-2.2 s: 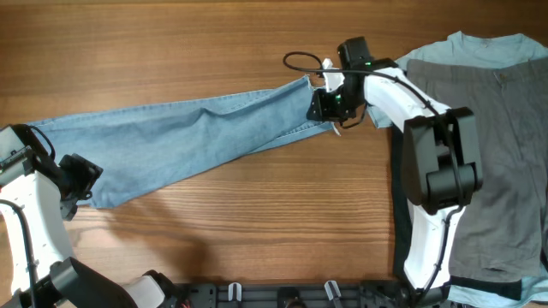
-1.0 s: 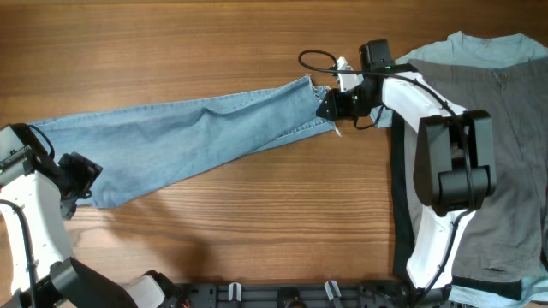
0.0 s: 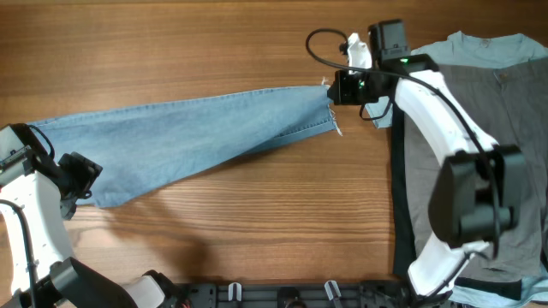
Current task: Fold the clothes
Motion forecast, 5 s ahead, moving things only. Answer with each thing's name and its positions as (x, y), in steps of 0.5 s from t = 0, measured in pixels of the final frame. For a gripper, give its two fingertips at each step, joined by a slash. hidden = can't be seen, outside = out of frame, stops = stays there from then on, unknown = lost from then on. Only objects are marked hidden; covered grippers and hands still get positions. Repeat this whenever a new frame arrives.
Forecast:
blue denim jeans: (141, 144) (143, 140) (145, 136) (146, 134) (144, 139) (146, 142) (198, 129) (281, 107) (272, 108) (272, 111) (262, 117)
robot's left gripper: (75, 202)/(94, 174) (75, 201)/(94, 173) (75, 201)/(94, 173) (75, 201)/(94, 173) (74, 202)/(95, 171) (94, 187)/(113, 163) (103, 156)/(109, 150) (124, 156)/(131, 149) (87, 151)/(105, 137) (87, 156)/(106, 140) (79, 147)/(100, 129)
robot's right gripper: (329, 93)/(330, 93) (316, 52)/(316, 52) (308, 81)/(308, 81) (299, 62)/(299, 62) (323, 109)/(343, 105) (310, 113)/(327, 111) (382, 84)/(382, 84) (476, 32)/(476, 33) (367, 20)/(368, 20) outside (244, 39)/(245, 39)

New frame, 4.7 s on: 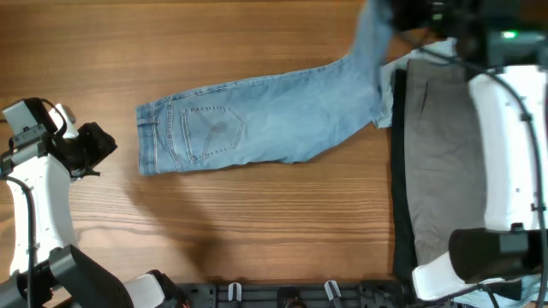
blue denim jeans: (277, 112) (253, 120) (239, 124) (239, 124) (241, 124) (245, 124) (247, 125) (247, 125) (247, 125) (211, 126) (218, 120)
robot's left gripper: (94, 156)/(113, 140) (70, 143)/(94, 125) (73, 148)/(96, 128) (164, 127)/(165, 127) (184, 117)/(184, 117) (258, 124)/(260, 123) (118, 155)/(149, 133) (156, 156)/(175, 147) (136, 161)/(153, 142) (177, 152)/(178, 151) (169, 103)/(171, 103)
robot's right gripper: outside (193, 78)/(195, 77) (160, 111)/(180, 97) (311, 91)/(311, 91) (320, 137)/(320, 137) (321, 138)/(321, 138) (322, 140)/(323, 140) (322, 139)/(323, 139) (322, 139)/(323, 140) (326, 143)/(326, 144) (319, 118)/(319, 118)

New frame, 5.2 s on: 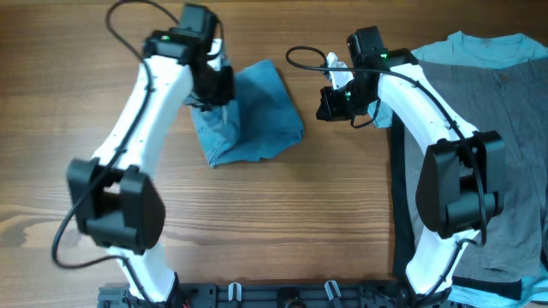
blue denim jeans: (246, 113) (246, 114) (249, 113) (266, 116) (269, 123) (261, 119) (245, 112) (247, 113) (215, 104) (125, 75) (125, 75)
robot's left gripper: (220, 99)/(224, 98) (210, 89)/(249, 75) (216, 135)/(221, 132) (214, 131)/(232, 125) (219, 145)/(236, 137) (221, 137)/(221, 137) (174, 116)/(206, 97) (225, 145)/(246, 119) (178, 103)/(179, 101) (119, 103)/(131, 76) (93, 101)/(136, 93)
robot's right gripper: (318, 116)/(318, 116) (317, 115)/(319, 115) (267, 112)/(268, 111) (293, 65)/(294, 64) (299, 107)/(300, 107) (309, 83)/(312, 82) (291, 112)/(294, 111) (291, 112)/(294, 111) (321, 86)/(322, 85) (323, 97)/(324, 97) (357, 69)/(363, 67)

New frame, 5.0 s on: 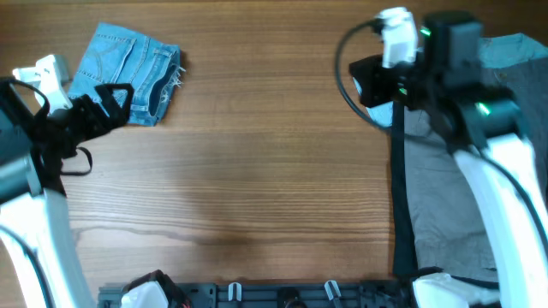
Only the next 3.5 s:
robot's left gripper: (94, 103)/(132, 90) (89, 134)/(148, 136) (89, 134)/(148, 136) (89, 134)/(147, 136) (89, 134)/(148, 136) (113, 124)/(172, 139) (139, 158)/(186, 164) (139, 161)/(185, 165)
robot's right gripper: (351, 68)/(353, 68) (359, 105)/(407, 91) (379, 169)/(434, 130) (348, 183)/(390, 156) (345, 183)/(386, 156) stops

